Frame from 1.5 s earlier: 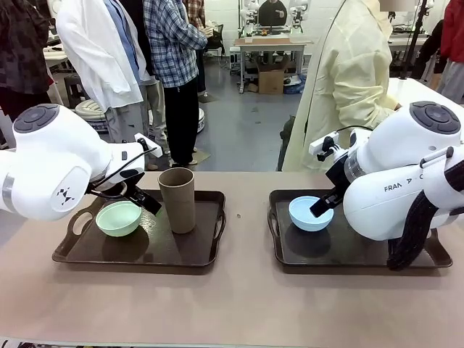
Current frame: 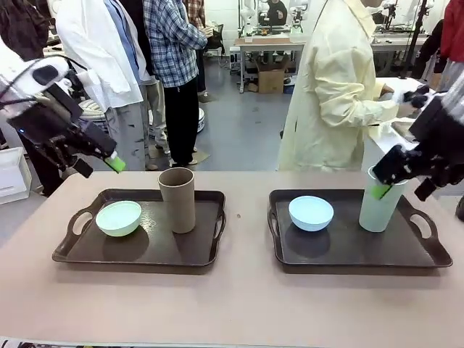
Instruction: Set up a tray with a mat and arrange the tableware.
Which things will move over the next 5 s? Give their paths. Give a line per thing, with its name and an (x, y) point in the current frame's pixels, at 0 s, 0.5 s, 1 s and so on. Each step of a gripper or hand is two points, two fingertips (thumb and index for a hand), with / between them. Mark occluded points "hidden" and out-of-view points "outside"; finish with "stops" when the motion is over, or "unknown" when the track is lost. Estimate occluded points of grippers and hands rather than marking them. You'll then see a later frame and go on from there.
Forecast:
blue cloth mat: hidden (393, 112) (388, 114) (362, 124) (349, 136) (344, 149) (344, 158) (347, 159) (340, 156) (325, 149) (315, 140)
hand on the left: (413, 106)/(418, 111) (396, 105)/(401, 114) (384, 107)/(386, 117) (350, 117)/(349, 127) (330, 128)/(326, 137) (318, 140)/(313, 148) (314, 147)/(307, 155) (316, 148)/(310, 156) (309, 145)/(304, 153) (296, 133)/(292, 141) (300, 113)/(300, 120)
hand on the right: (392, 91)/(395, 94) (387, 95)/(393, 99) (384, 97)/(389, 102) (366, 109)/(373, 111) (361, 122)/(369, 126) (365, 137)/(375, 145) (370, 147)/(381, 157) (374, 148)/(385, 158) (366, 145)/(377, 155) (350, 142)/(359, 152) (338, 145)/(343, 156)
robot's left gripper: (120, 171)/(91, 175) (108, 157)/(94, 176) (73, 167)/(62, 193) (77, 169)/(66, 192) (79, 173)/(67, 193) (80, 173)/(68, 193) (80, 173)/(68, 193) (80, 173)/(68, 193) (80, 173)/(68, 193) (80, 173)/(68, 193) (91, 132)/(75, 151)
robot's right gripper: (419, 197)/(377, 196) (459, 176)/(428, 156) outside outside outside outside outside outside outside outside outside

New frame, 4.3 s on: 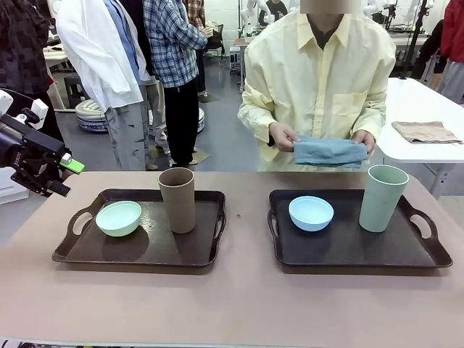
blue cloth mat: (330, 152) (317, 145) (313, 133) (323, 121) (331, 130) (328, 132) (324, 135) (323, 135) (322, 136) (322, 136) (326, 138)
hand on the left: (299, 140)/(295, 148) (290, 122)/(289, 130) (315, 99)/(317, 106) (328, 88)/(330, 93) (299, 108)/(300, 114) (310, 103)/(313, 111) (320, 98)/(326, 108) (320, 100)/(324, 109) (319, 103)/(322, 109) (318, 105)/(321, 109) (311, 107)/(313, 112)
hand on the right: (356, 142)/(366, 152) (342, 142)/(349, 154) (332, 149)/(334, 160) (339, 140)/(334, 152) (361, 124)/(360, 138) (349, 112)/(350, 123) (336, 100)/(339, 107) (334, 103)/(337, 110) (332, 105)/(335, 112) (331, 107)/(334, 113) (340, 105)/(343, 112)
robot's left gripper: (80, 173)/(68, 193) (82, 156)/(70, 176) (113, 106)/(93, 121) (177, 105)/(148, 115) (225, 111)/(194, 122) (227, 109)/(196, 121) (236, 103)/(203, 113) (265, 139)/(231, 140) (281, 149)/(248, 144) (282, 150)/(249, 144) (284, 160)/(251, 155)
robot's right gripper: outside outside outside outside outside outside (457, 153)/outside (439, 155)/(457, 179) (404, 159)/(420, 178) (402, 160)/(417, 179) (391, 166)/(409, 185)

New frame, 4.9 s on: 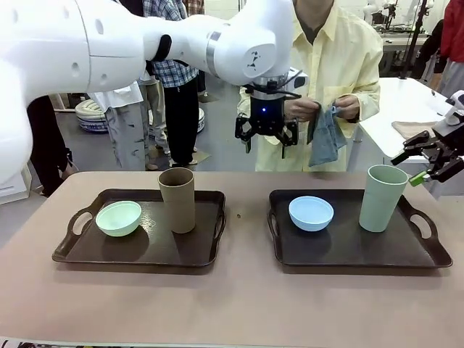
light blue bowl: (311, 213) (311, 213) (311, 213) (311, 213) (311, 213) (311, 213) (311, 213) (311, 213) (312, 213) (314, 192) (314, 158)
tall green cup: (382, 199) (381, 198) (377, 197) (376, 198) (375, 198) (370, 194) (368, 193) (367, 192) (366, 191) (380, 172) (403, 140)
blue cloth mat: (326, 136) (330, 144) (337, 134) (333, 132) (327, 130) (303, 124) (313, 123) (323, 123) (331, 124) (330, 128) (325, 134)
hand on the left: (316, 104)/(319, 108) (289, 119)/(290, 126) (265, 115)/(265, 121) (271, 84)/(272, 90) (277, 55)/(280, 58) (300, 53)/(306, 53) (320, 65)/(323, 70) (320, 75)/(323, 80) (303, 79)/(305, 85) (299, 86)/(301, 92) (307, 95)/(310, 101)
hand on the right: (334, 104)/(337, 111) (363, 109)/(368, 116) (384, 104)/(389, 110) (377, 117)/(379, 125) (368, 129)/(366, 138) (344, 125)/(345, 134) (331, 89)/(330, 97) (333, 79)/(331, 86) (350, 81)/(345, 87) (351, 86)/(347, 93) (340, 93)/(340, 100)
robot's left gripper: (282, 156)/(250, 151) (291, 172)/(258, 167) (294, 177)/(263, 173) (293, 178)/(262, 175) (302, 192)/(270, 189) (312, 195)/(279, 194) (313, 204)/(281, 202) (300, 209)/(290, 208) (295, 208)/(293, 208) (295, 205)/(293, 205) (292, 192)/(290, 192)
robot's right gripper: (394, 164)/(411, 182) (387, 176)/(404, 193) (379, 181)/(398, 197) (381, 188)/(400, 204) (368, 192)/(385, 208) (359, 192)/(375, 207) (356, 191)/(371, 206) (355, 197)/(360, 202) (355, 195)/(363, 202) (355, 191)/(368, 204) (367, 174)/(380, 188)

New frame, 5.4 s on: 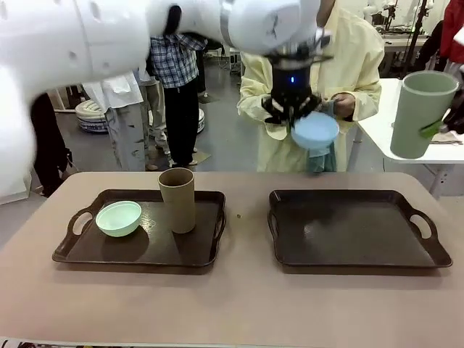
light blue bowl: (315, 131) (315, 122) (315, 123) (315, 123) (315, 123) (315, 123) (315, 123) (315, 123) (315, 123) (315, 123) (315, 134)
blue cloth mat: (320, 139) (320, 141) (322, 141) (324, 135) (329, 132) (348, 181) (352, 210) (357, 232) (358, 241) stops
hand on the left: (313, 102)/(316, 107) (324, 97)/(327, 100) (306, 100)/(309, 105) (268, 92)/(268, 99) (270, 91)/(268, 98) (285, 177)/(278, 181) (287, 217)/(290, 230) (278, 213)/(274, 225) (270, 193)/(264, 203) (262, 179)/(256, 186) (251, 173)/(244, 178)
hand on the right: (332, 99)/(334, 105) (330, 99)/(328, 104) (345, 97)/(342, 103) (395, 81)/(396, 87) (420, 80)/(423, 86) (444, 173)/(444, 183) (458, 221)/(458, 230) (442, 215)/(453, 229) (409, 197)/(422, 209) (372, 183)/(381, 189) (347, 173)/(353, 177)
robot's left gripper: (291, 134)/(289, 134) (290, 123)/(288, 123) stops
robot's right gripper: (404, 117)/(419, 136) (408, 111)/(424, 129) stops

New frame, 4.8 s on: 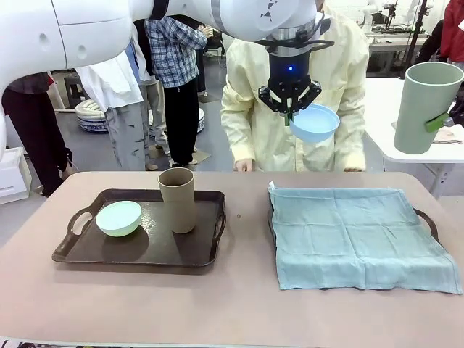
light blue bowl: (315, 123) (316, 150) (318, 176) (315, 197) (315, 197) (318, 198) (314, 209) stops
tall green cup: (426, 107) (420, 128) (414, 150) (405, 172) (400, 179) (390, 188) (377, 199) stops
beige cloth mat: (426, 132) (426, 132) (426, 132) (426, 132) (426, 132) (426, 132) (426, 132) (426, 132) (426, 132) (427, 127) (406, 117)
hand on the left: (249, 171)/(242, 176) (252, 175)/(246, 180) (255, 180)/(249, 185) outside outside outside (389, 133)/(387, 138) (425, 131)/(427, 137) (435, 128)/(439, 133) (438, 120)/(442, 126) (411, 112)/(412, 122)
hand on the right: (347, 172)/(354, 176) (346, 175)/(353, 179) (345, 177)/(351, 182) (339, 170)/(345, 175) outside (358, 134)/(363, 135) (385, 100)/(393, 95) (404, 110)/(409, 111) outside outside (400, 103)/(407, 109)
robot's left gripper: (290, 123)/(288, 124) (290, 125)/(289, 125) (297, 169)/(296, 169) (293, 197)/(291, 197) (293, 198)/(291, 198) (298, 197)/(296, 197) (293, 209)/(292, 209) (308, 206)/(280, 207) (303, 207)/(280, 206) (302, 188)/(270, 188) (284, 172)/(251, 169)
robot's right gripper: (409, 109)/(425, 127) (409, 111)/(425, 129) (398, 148)/(417, 163) (388, 174)/(406, 187) (388, 177)/(404, 191) (373, 190)/(391, 203) (364, 198)/(380, 212) (363, 198)/(381, 214) (374, 196)/(393, 213) (396, 197)/(411, 210) (441, 169)/(435, 175)

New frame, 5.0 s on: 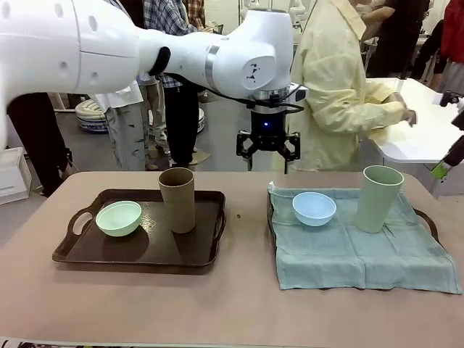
beige cloth mat: (406, 117) (370, 116) (346, 122) (289, 128) (228, 130) (192, 137) (166, 144) (156, 149) (156, 151) (151, 150) (158, 147)
hand on the left: (411, 112)/(412, 122) (372, 116)/(374, 120) (328, 115)/(330, 125) (268, 119)/(266, 128) (214, 116)/(208, 123) (181, 121)/(173, 126) (153, 127)/(146, 132) (134, 136)/(129, 139) (130, 138)/(123, 143) (124, 138)/(118, 143) (133, 133)/(126, 139)
hand on the right: (400, 103)/(407, 109) (373, 109)/(380, 115) (357, 110)/(363, 120) (300, 117)/(309, 126) (243, 127)/(241, 137) (208, 136)/(204, 147) (183, 144)/(180, 155) (179, 146)/(178, 158) (182, 145)/(181, 157) (178, 144)/(177, 155) (186, 142)/(184, 153)
robot's left gripper: (284, 172)/(251, 169) (257, 145)/(221, 140) (232, 114)/(193, 110) (236, 120)/(197, 115) (236, 119)/(197, 115) (237, 121)/(199, 117) (185, 121)/(147, 127) (117, 141)/(84, 155) (82, 144)/(55, 165) (93, 146)/(65, 167) (33, 130)/(24, 166)
robot's right gripper: (441, 169)/(435, 175) (450, 151)/(424, 157) (457, 118)/(423, 127) (458, 126)/(424, 134) (457, 126)/(424, 134) (457, 126)/(423, 134) (449, 133)/(418, 134) (461, 151)/(433, 137) outside/(458, 129) outside/(449, 127) outside

